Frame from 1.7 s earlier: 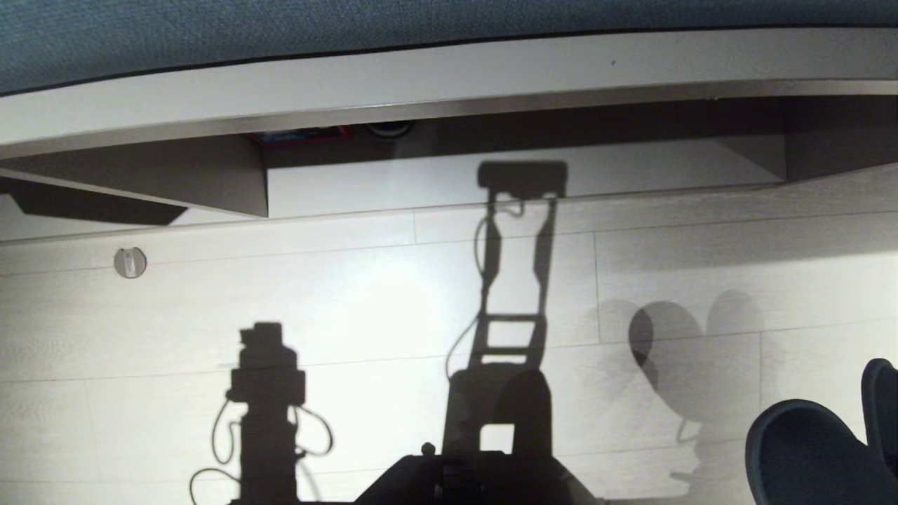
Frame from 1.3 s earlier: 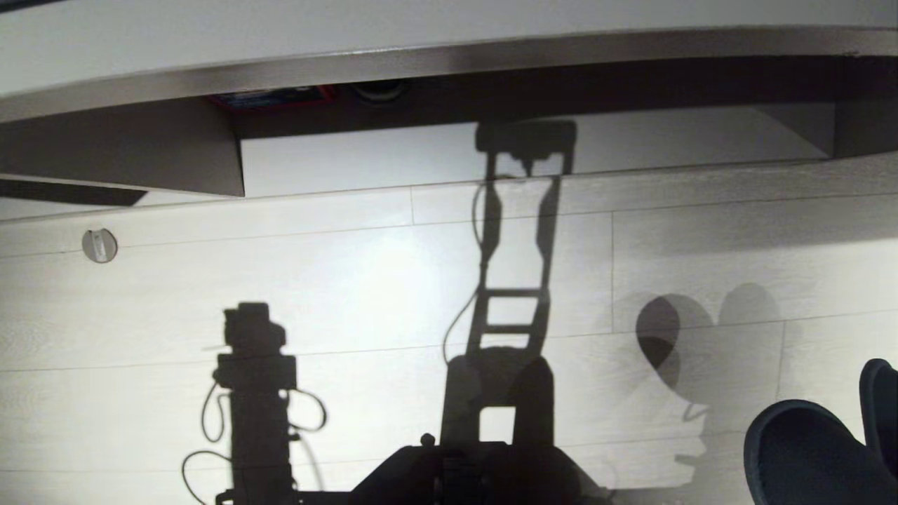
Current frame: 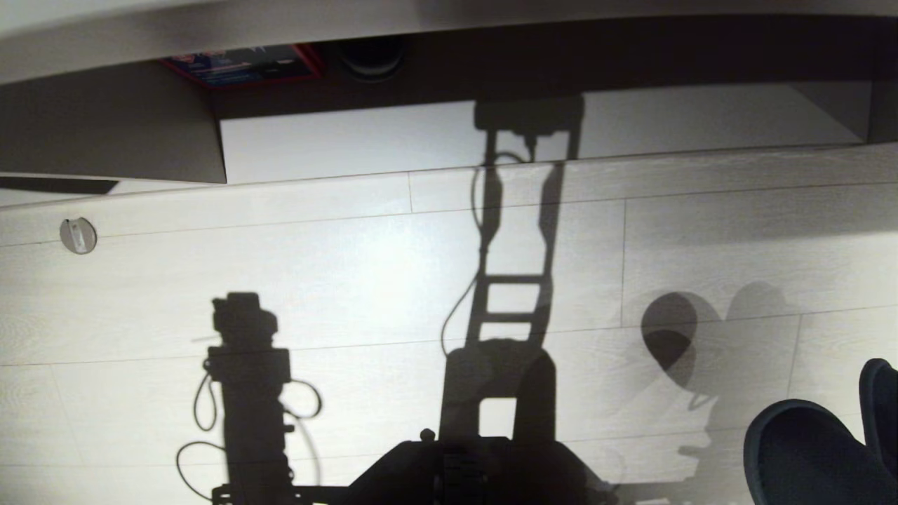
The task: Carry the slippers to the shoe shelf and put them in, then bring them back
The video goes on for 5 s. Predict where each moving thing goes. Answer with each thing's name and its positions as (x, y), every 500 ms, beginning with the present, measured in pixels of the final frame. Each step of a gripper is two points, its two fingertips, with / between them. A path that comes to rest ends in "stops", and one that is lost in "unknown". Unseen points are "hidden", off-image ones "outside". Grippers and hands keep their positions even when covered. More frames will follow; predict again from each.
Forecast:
pair of dark slippers: (832, 454) (832, 454) (831, 453) (830, 451) (830, 421) (832, 376) (833, 332) (820, 254) (796, 175) (767, 123) (739, 97)
robot's right gripper: outside outside outside outside outside outside (894, 325)/(897, 325) (859, 225)/(862, 224) (827, 156)/(830, 156) (793, 101)/(796, 100) (742, 76)/(745, 76)

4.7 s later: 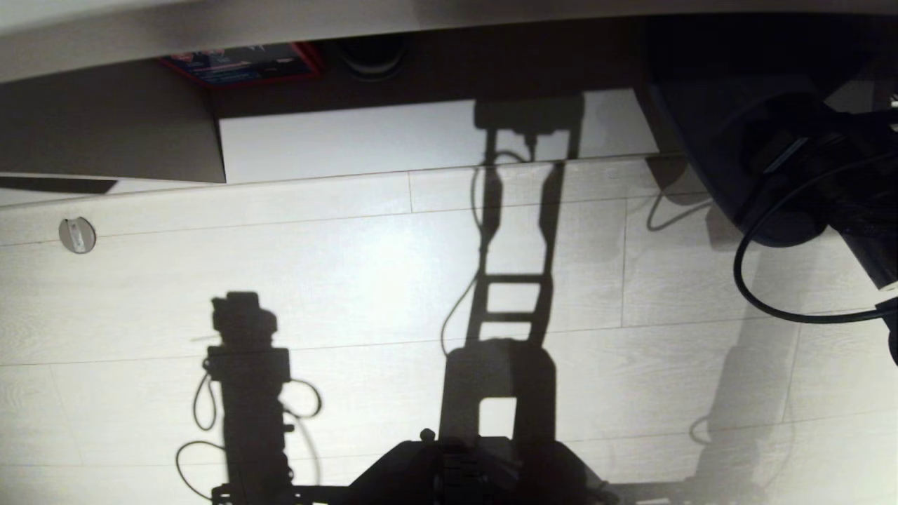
pair of dark slippers: (758, 108) (730, 92) (720, 79) stops
robot's right gripper: (773, 84)/(776, 84) (729, 75)/(732, 75) (728, 61)/(730, 61) (736, 52)/(738, 52) (722, 44)/(770, 44) (715, 42)/(789, 43) (724, 40)/(811, 42) (731, 44)/(822, 47) (743, 59)/(837, 63) (787, 57)/(888, 62) (877, 68)/outside

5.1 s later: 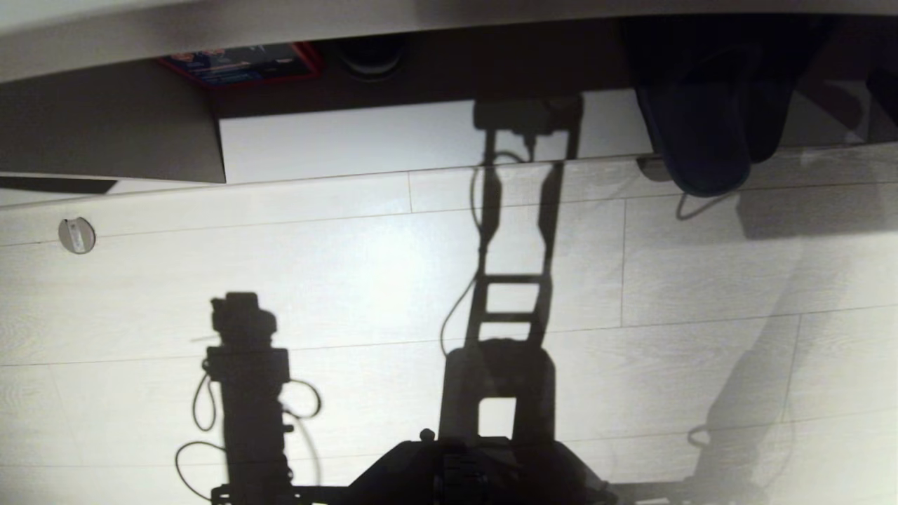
robot's right gripper: (887, 76)/outside outside outside outside outside outside outside outside outside (882, 270)/(885, 269) (813, 261)/(815, 261)

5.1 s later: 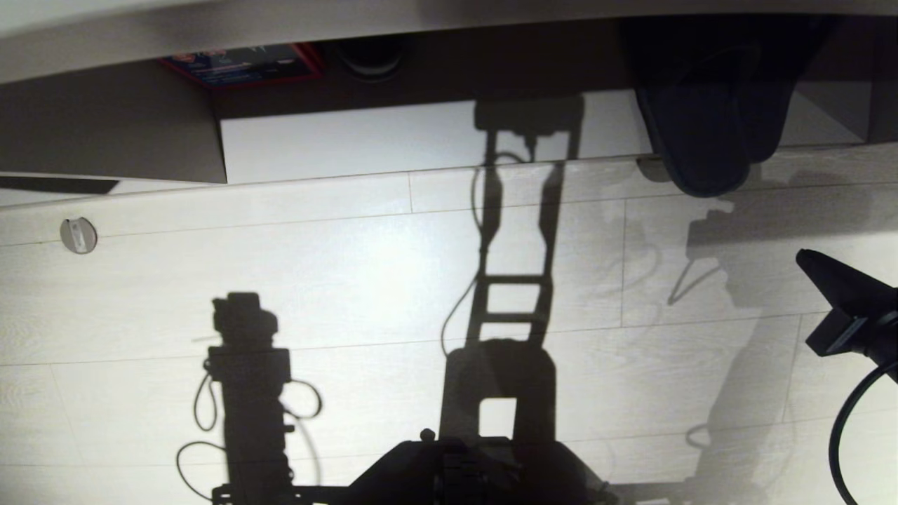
robot's right gripper: (808, 255)/(810, 254) (781, 209)/(783, 209) (771, 161)/(774, 161) (773, 116)/(775, 115) (764, 114)/(785, 111) (734, 105)/(800, 98) (716, 96)/(796, 88) (706, 73)/(788, 69) (696, 57)/(778, 55) (692, 43)/(774, 41) (692, 25)/(773, 26)

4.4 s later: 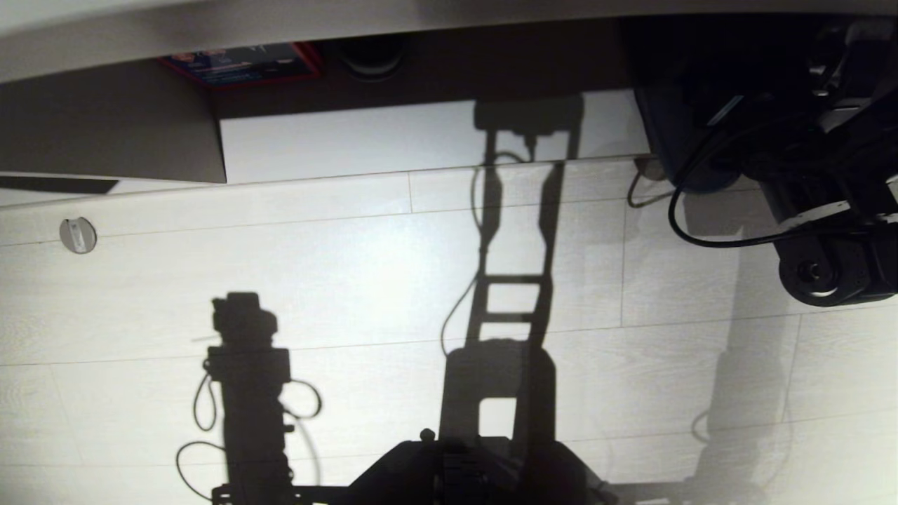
pair of dark slippers: (716, 76) (718, 64) (720, 53) (721, 44) (722, 41) (722, 39) (720, 37) stops
robot's right gripper: (691, 49)/(772, 47) (692, 29)/(774, 29) (692, 14)/(774, 15) outside/(780, 0) outside outside outside outside outside outside outside

